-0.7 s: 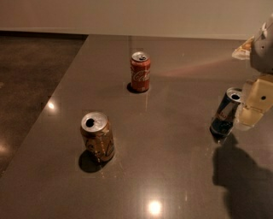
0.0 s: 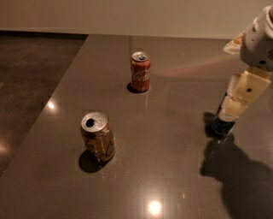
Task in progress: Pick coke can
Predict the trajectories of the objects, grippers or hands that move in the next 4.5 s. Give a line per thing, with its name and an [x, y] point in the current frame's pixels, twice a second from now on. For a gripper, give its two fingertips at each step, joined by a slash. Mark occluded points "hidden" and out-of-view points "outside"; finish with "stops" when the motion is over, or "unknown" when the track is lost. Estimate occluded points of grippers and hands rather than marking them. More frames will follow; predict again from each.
red Coca-Cola can: [140, 72] [140, 72] [140, 72] [140, 72] [140, 72] [140, 72] [139, 73] [139, 73] [139, 70] [138, 67]
robot gripper: [225, 118]/[225, 50] [190, 99]/[199, 41] [167, 89]/[182, 38] [152, 85]/[171, 40] [140, 85]/[160, 44] [131, 85]/[150, 49] [130, 81]/[143, 56] [130, 76]/[139, 59] [131, 72]/[140, 55] [130, 69]/[139, 48]

